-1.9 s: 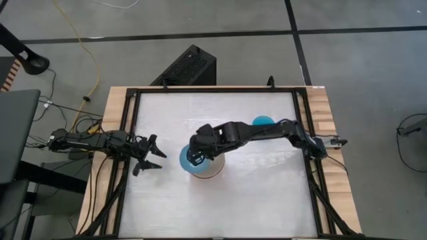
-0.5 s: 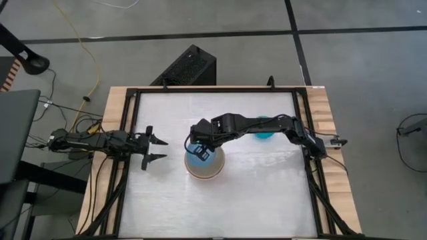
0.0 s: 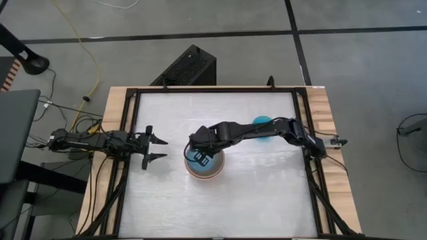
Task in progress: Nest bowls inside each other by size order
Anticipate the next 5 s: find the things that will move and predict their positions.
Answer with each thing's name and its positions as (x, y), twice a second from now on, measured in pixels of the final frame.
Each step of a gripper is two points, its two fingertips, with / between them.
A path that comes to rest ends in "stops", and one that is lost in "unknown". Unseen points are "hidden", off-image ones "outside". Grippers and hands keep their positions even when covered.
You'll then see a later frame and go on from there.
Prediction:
robot's left gripper: (168, 144)/(167, 155) (168, 144)/(167, 154) (168, 144)/(167, 154) (168, 143)/(167, 153) (168, 143)/(167, 153) (168, 142)/(168, 152) (167, 139)/(168, 149) stops
robot's right gripper: (209, 147)/(209, 147) (211, 149)/(211, 149) (209, 148)/(209, 148) (211, 149)/(212, 147) (208, 148)/(212, 143) (221, 130)/(225, 124) (249, 111)/(253, 107) (273, 115)/(278, 113) (271, 124)/(276, 122) (269, 127)/(272, 126) (270, 125)/(271, 125)

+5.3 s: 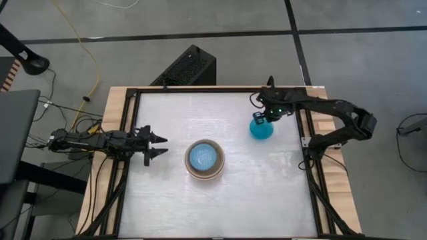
teal bowl: (261, 128) (261, 128) (261, 128) (261, 128) (261, 128) (259, 126) (248, 119) (247, 126) (249, 132) stops
robot's right gripper: (267, 120)/(267, 120) (249, 115)/(249, 115) (261, 121)/(261, 121) (267, 123)/(271, 122) (265, 127)/(272, 126) (269, 126)/(269, 126) (257, 116)/(257, 116) (256, 117)/(256, 117) (254, 125)/(254, 125) (253, 120)/(254, 120) (260, 118)/(267, 120)

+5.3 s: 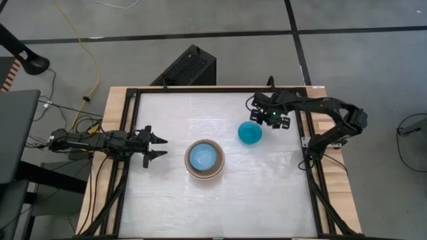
teal bowl: (250, 133) (250, 133) (250, 133) (249, 133) (248, 133) (248, 133) (242, 130) (226, 119) (212, 129) (200, 152) (201, 155)
robot's right gripper: (262, 124)/(271, 126) (260, 126)/(269, 129) (258, 125)/(267, 129) (258, 128)/(267, 130) (254, 130)/(262, 131) (252, 137)/(256, 136) (252, 131)/(252, 131) (239, 118)/(239, 118) (224, 123)/(224, 123) (208, 151)/(208, 151) (214, 151)/(214, 151)

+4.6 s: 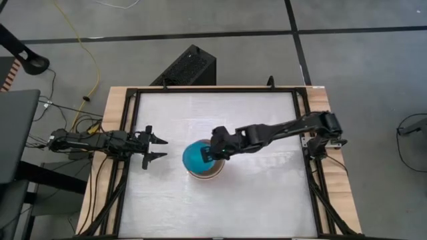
robot's left gripper: (168, 144)/(167, 154) (168, 145)/(167, 155) (168, 145)/(167, 155) (168, 145)/(167, 155) (168, 143)/(168, 152) (165, 132)/(164, 142) (164, 129)/(164, 139) (163, 127)/(164, 137) (163, 127)/(165, 136) (165, 132)/(165, 141) (165, 135)/(165, 144)
robot's right gripper: (208, 153)/(208, 153) (214, 151)/(214, 151) (213, 154)/(213, 154) (212, 152)/(212, 152) (217, 141)/(217, 141) (239, 132)/(239, 132) (253, 133)/(253, 133) (255, 142)/(255, 142) (262, 142)/(262, 142) (266, 138)/(266, 138) (266, 138)/(266, 138)

